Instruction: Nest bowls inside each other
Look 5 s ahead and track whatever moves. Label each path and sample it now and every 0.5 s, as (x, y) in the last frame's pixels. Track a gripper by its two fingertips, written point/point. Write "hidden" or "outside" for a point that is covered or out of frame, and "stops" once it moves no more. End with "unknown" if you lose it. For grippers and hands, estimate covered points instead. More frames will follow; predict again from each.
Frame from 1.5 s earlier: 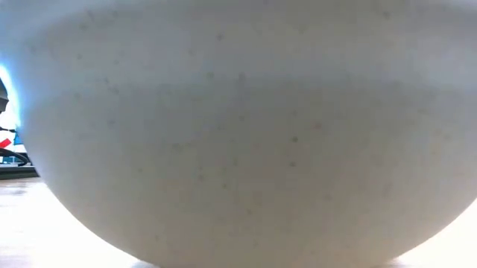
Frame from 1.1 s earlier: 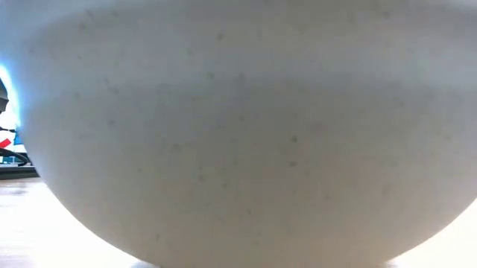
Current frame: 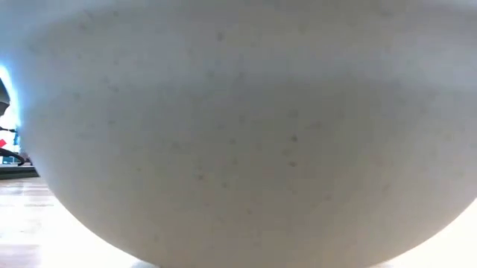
white speckled bowl: (255, 116) (255, 116) (255, 116) (255, 116) (255, 116) (255, 116) (255, 116) (255, 116) (292, 115) (332, 116) (337, 116)

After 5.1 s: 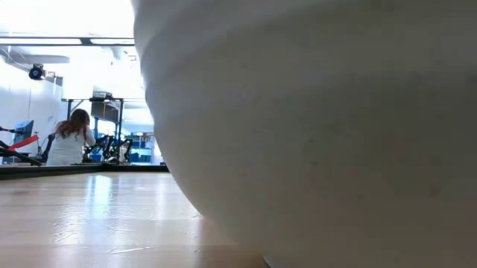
white speckled bowl: (338, 116) (338, 116) (337, 92) (319, 46) (278, 22) (246, 5) (249, 13) (249, 24) (245, 38) (243, 48) (243, 52)
right gripper: outside outside outside outside outside outside outside (260, 8)/(258, 7) (256, 24)/(253, 22) (253, 35)/(251, 32) (254, 40)/(252, 36)

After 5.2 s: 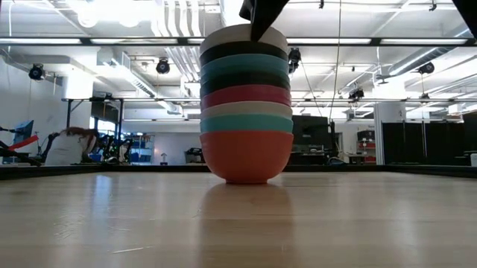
left gripper: outside outside outside outside outside outside (210, 15)/(208, 19) (211, 24)/(209, 28) (213, 34)/(211, 38) outside outside
right gripper: (254, 42)/(253, 38) (257, 37)/(253, 31) (267, 25)/(264, 27) outside outside (275, 21)/(276, 27) (277, 31)/(276, 36) (277, 35)/(276, 39) (277, 38)/(276, 42) outside outside

